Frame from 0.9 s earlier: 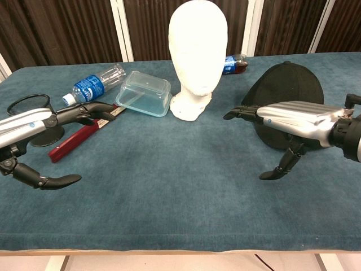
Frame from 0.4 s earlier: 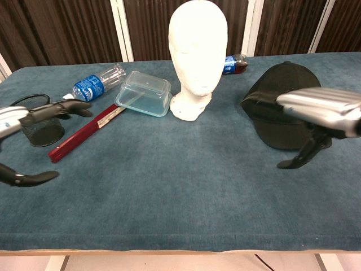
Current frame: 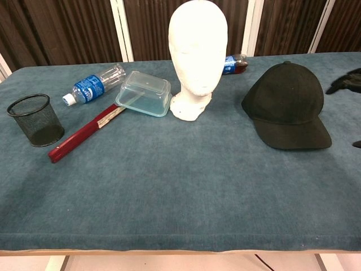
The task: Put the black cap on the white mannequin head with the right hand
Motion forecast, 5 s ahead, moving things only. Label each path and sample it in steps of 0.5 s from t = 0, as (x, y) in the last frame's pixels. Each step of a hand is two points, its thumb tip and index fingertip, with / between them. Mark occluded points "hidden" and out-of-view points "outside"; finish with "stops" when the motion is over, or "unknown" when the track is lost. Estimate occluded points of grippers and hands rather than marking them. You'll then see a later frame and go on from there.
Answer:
black baseball cap: (287, 106) (287, 106) (287, 106) (283, 105) (283, 88) (315, 60) (309, 1) (239, 0) (213, 1) (200, 13) (202, 30)
right robot hand: (353, 145)/(327, 93) (337, 159)/(325, 123) (311, 154)/(306, 121) (301, 144)/(300, 123) (308, 110)/(311, 104) outside outside outside (223, 16)/(213, 0) (222, 32)/(211, 14) (240, 57)/(230, 9)

